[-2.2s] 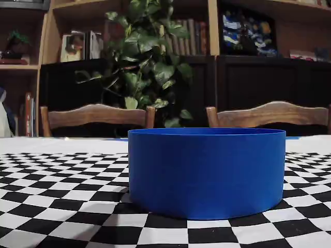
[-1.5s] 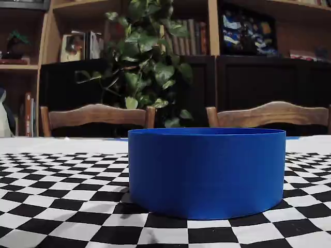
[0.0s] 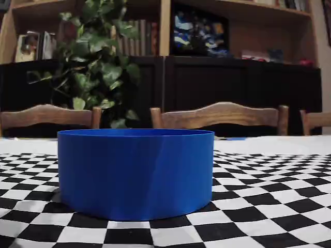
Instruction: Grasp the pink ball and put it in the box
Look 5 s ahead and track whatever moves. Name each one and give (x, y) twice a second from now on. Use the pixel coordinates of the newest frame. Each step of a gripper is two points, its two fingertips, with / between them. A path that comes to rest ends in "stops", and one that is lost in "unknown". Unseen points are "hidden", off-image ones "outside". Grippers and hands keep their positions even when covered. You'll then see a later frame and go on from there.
pink faceted ball: hidden hidden (211, 156) (197, 156) (184, 156) (172, 156) (171, 156) (170, 156) (165, 156) stops
white robot gripper: outside outside outside outside outside (104, 23)/(202, 27) (109, 40)/(200, 44) (115, 56)/(198, 61) (121, 75)/(196, 79) (125, 90)/(195, 94) (128, 103)/(194, 108)

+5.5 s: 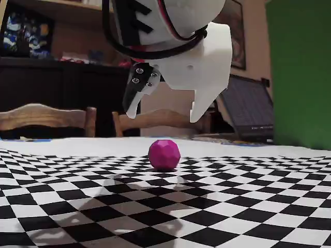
white robot gripper: (131, 117)/(192, 121) (134, 127)/(192, 131) (135, 135)/(192, 139) (136, 141)/(191, 146) (137, 146)/(191, 150) (138, 148)/(191, 152) (138, 150)/(191, 153) (138, 151)/(190, 155) (139, 153)/(190, 157) (142, 154)/(190, 158) (147, 155)/(190, 158)

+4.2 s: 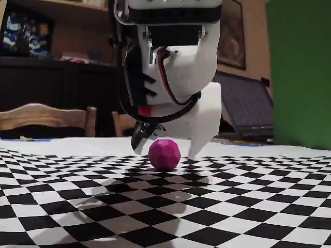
pink faceted ball: (164, 156) (167, 155) (170, 154) (173, 153) (173, 153) (173, 134) (173, 102) (172, 67) (172, 54) (172, 42) (172, 35)
white robot gripper: (139, 153)/(190, 158) (144, 154)/(190, 158) (149, 156)/(191, 158) (154, 157)/(191, 158) (154, 157)/(191, 158) (153, 138)/(192, 140) (151, 106)/(192, 108) (150, 72)/(192, 74) (150, 60)/(193, 62) (150, 48)/(193, 49) (149, 41)/(194, 42)

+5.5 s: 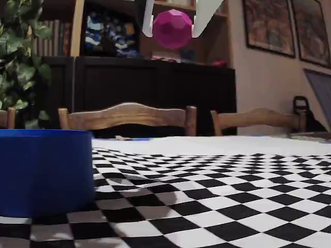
pink faceted ball: (172, 29) (171, 25) (171, 25) (170, 27) (170, 34) (170, 43) (170, 51) (170, 62) (171, 76) (171, 89) (171, 97)
white robot gripper: (148, 36)/(194, 37) (146, 33)/(195, 34) (144, 33)/(196, 34) (141, 36)/(197, 37) (140, 43)/(199, 44) (139, 52)/(200, 53) (139, 60)/(201, 61) (139, 71)/(201, 72) (138, 85)/(202, 86) (138, 99)/(202, 100) (138, 106)/(202, 107)

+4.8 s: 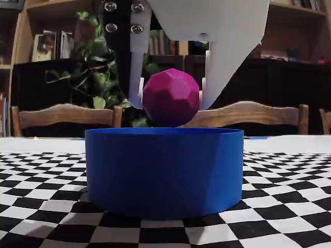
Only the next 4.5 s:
white robot gripper: (138, 107)/(203, 108) (139, 106)/(202, 107) (140, 105)/(201, 106) (134, 103)/(201, 104) (119, 97)/(200, 101) (113, 67)/(198, 77) (131, 28)/(195, 43) (165, 32)/(193, 42) (186, 64)/(193, 71) (189, 142)/(193, 145)

